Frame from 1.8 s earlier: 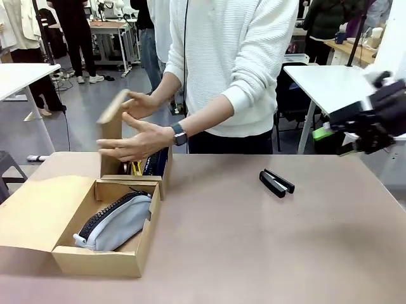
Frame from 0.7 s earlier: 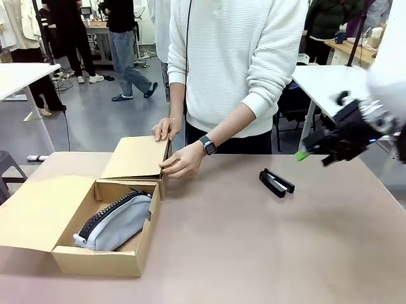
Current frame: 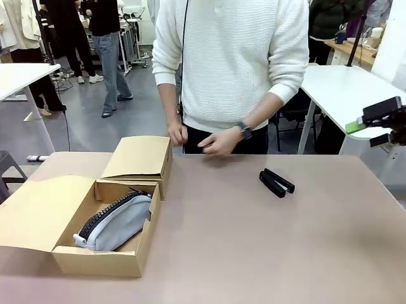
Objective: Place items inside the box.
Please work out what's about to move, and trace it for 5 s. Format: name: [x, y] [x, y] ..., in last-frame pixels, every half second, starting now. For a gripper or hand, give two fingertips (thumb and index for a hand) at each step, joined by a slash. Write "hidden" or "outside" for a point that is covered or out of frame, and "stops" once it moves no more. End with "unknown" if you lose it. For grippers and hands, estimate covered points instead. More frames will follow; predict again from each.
black stapler: [277, 183] [277, 183] [277, 183] [277, 183] [277, 183] [277, 183] [277, 183] [278, 182] [278, 181] [277, 182] [187, 207]
hand on the left: [185, 141]/[181, 143] [171, 157]/[168, 165] [169, 156]/[166, 165] [169, 157]/[166, 165] [171, 157]/[168, 164] [188, 155]/[183, 163] [194, 155]/[189, 163] [197, 155]/[191, 163] [199, 155]/[194, 163] [200, 155]/[194, 163] outside
hand on the right: [198, 146]/[204, 151] [265, 157]/[269, 165] [259, 155]/[263, 163] [261, 156]/[265, 164] [259, 155]/[263, 164] outside outside outside outside outside outside
robot's right gripper: [373, 144]/[349, 129] [342, 169]/[316, 162] [299, 181]/[275, 187] [293, 171]/[270, 181] [289, 175]/[269, 186] [287, 176]/[268, 187] [280, 183]/[277, 184] [285, 182]/[275, 186] [282, 176]/[268, 175] [277, 181]/[263, 180] [192, 202]/[173, 199]

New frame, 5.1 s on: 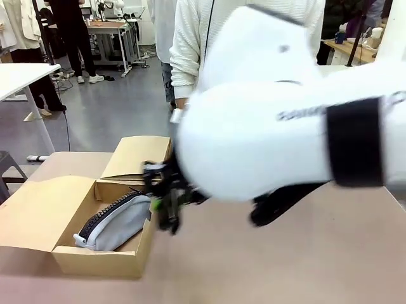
black stapler: [169, 212] [121, 231] [123, 228] [121, 229] [120, 232] [122, 239] stops
robot's right gripper: [170, 211]/[151, 207] [130, 224]/[109, 221] [140, 228]/[122, 222] [131, 226]/[115, 220] [130, 229]/[109, 221] [135, 229]/[106, 220] [138, 222]/[102, 210] [168, 216]/[128, 201] [169, 215]/[129, 199] [171, 215]/[132, 197] [194, 191]/[161, 166]

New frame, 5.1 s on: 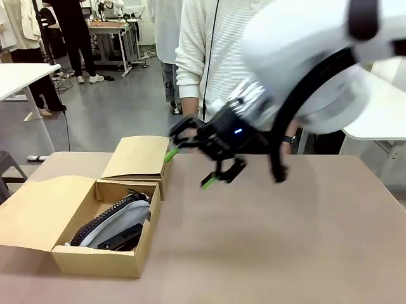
hand on the left: [204, 155]/[199, 162] [213, 155]/[208, 162] [217, 155]/[211, 162] [209, 155]/[203, 162] [202, 155]/[197, 162] [196, 155]/[191, 163] stops
hand on the right: [276, 155]/[280, 163] [283, 155]/[288, 163] [287, 155]/[292, 163] [280, 155]/[284, 163] [274, 155]/[278, 163] [270, 155]/[274, 163] stops
robot's left gripper: outside outside outside outside outside outside outside outside outside outside [10, 229]/[27, 205]
robot's right gripper: [208, 181]/[178, 153] [328, 172]/[326, 128] [354, 171]/[360, 128] [347, 175]/[352, 132] stops

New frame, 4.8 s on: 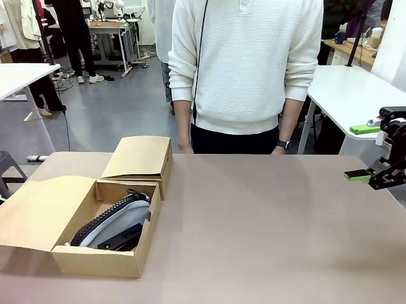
cardboard box with hinged lid: [81, 225] [82, 218] [82, 211] [91, 211] [108, 223] [108, 225] stops
robot's left gripper: outside/[14, 205] [23, 224]/[42, 200] [24, 207]/[44, 180] [58, 204]/[79, 177] [83, 203]/[101, 176] [85, 197]/[101, 172] [115, 195]/[122, 171] [130, 217]/[138, 191] [131, 217]/[139, 191] [83, 170]/[97, 159] [46, 130]/[60, 150]

